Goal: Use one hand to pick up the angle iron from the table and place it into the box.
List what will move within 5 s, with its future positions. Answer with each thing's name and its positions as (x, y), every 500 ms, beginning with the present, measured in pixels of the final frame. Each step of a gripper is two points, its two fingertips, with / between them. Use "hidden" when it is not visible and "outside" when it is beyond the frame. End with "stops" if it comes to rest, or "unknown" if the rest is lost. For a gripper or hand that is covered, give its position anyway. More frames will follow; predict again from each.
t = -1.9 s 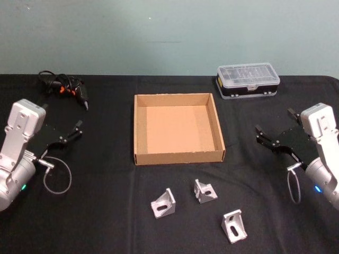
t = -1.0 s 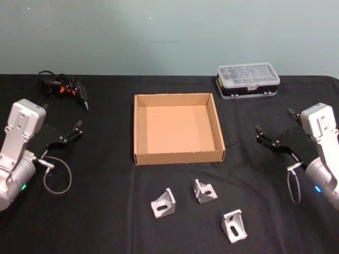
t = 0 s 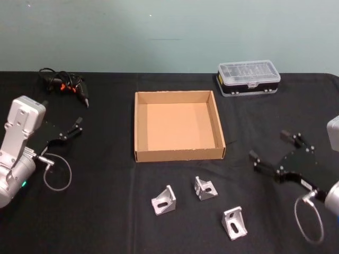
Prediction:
silver angle bracket: (234, 225) (234, 225) (234, 225) (234, 225) (234, 225) (234, 225) (234, 225) (234, 219) (233, 190) (221, 143) (204, 117)
robot's right gripper: (253, 155)/(283, 135) (239, 204)/(267, 184) (225, 216)/(255, 198) (215, 218)/(244, 201) (214, 218)/(244, 201) (214, 218)/(243, 201) (219, 214)/(237, 204) (222, 213)/(235, 205) (224, 182)/(238, 175) (211, 128)/(225, 121) (194, 105)/(206, 98)

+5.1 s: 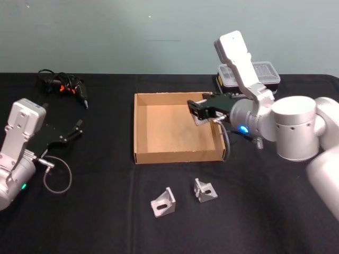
robot's right gripper: (191, 102)/(203, 96) (184, 99)/(196, 94) (183, 98)/(197, 92) (178, 101)/(203, 90) (177, 102)/(203, 90) (183, 114)/(209, 102) (196, 160)/(223, 144) (192, 194)/(219, 177) (188, 195)/(216, 180) (184, 191)/(212, 177) (188, 190)/(209, 179)

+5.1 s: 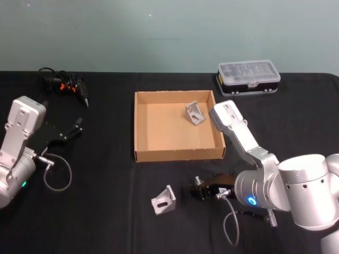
silver angle bracket: (205, 190) (205, 189) (203, 182) (192, 155) (179, 125) (172, 116) (170, 117) (169, 121) stops
robot's right gripper: (190, 189)/(207, 180) (197, 186)/(202, 184) (197, 181)/(201, 179) (185, 147)/(188, 146) (172, 121)/(175, 119) (165, 110)/(167, 109) (164, 111)/(167, 110) (159, 113)/(171, 108) (153, 115)/(177, 106) (156, 126)/(182, 116) (168, 170)/(194, 154)

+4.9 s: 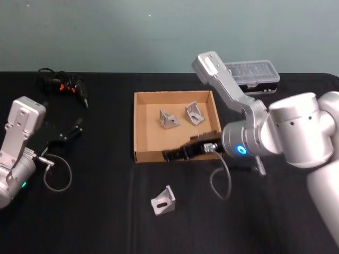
robot's right gripper: (166, 156)/(192, 141) (168, 179)/(193, 162) (168, 176)/(194, 160) (168, 175)/(194, 159) (163, 173)/(189, 155) (160, 186)/(185, 166) (160, 185)/(185, 164) (164, 177)/(190, 159) (167, 190)/(192, 170) (161, 200)/(186, 178) (156, 202)/(180, 180)

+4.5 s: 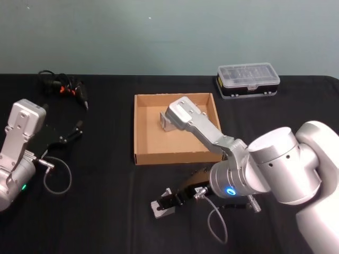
silver angle bracket: (164, 203) (164, 203) (164, 203) (164, 203) (165, 203) (160, 198) (166, 150) (174, 141) (183, 131) (185, 127) (184, 128)
robot's right gripper: (161, 200)/(186, 178) (156, 202)/(180, 180) (156, 202)/(179, 182) (161, 197)/(174, 186) (168, 191)/(170, 190) (164, 187)/(166, 185) (171, 137)/(174, 136) (192, 117)/(194, 115) (191, 118)/(194, 117) (190, 120)/(192, 119) (189, 119)/(191, 117)

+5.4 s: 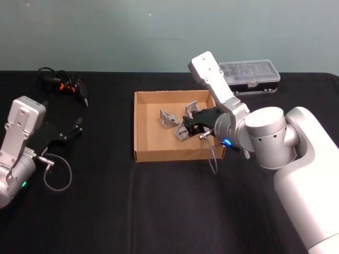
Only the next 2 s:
robot's right gripper: (186, 120)/(192, 116) (180, 124)/(198, 112) (180, 120)/(206, 104) (203, 103)/(234, 88) (208, 97)/(241, 84)

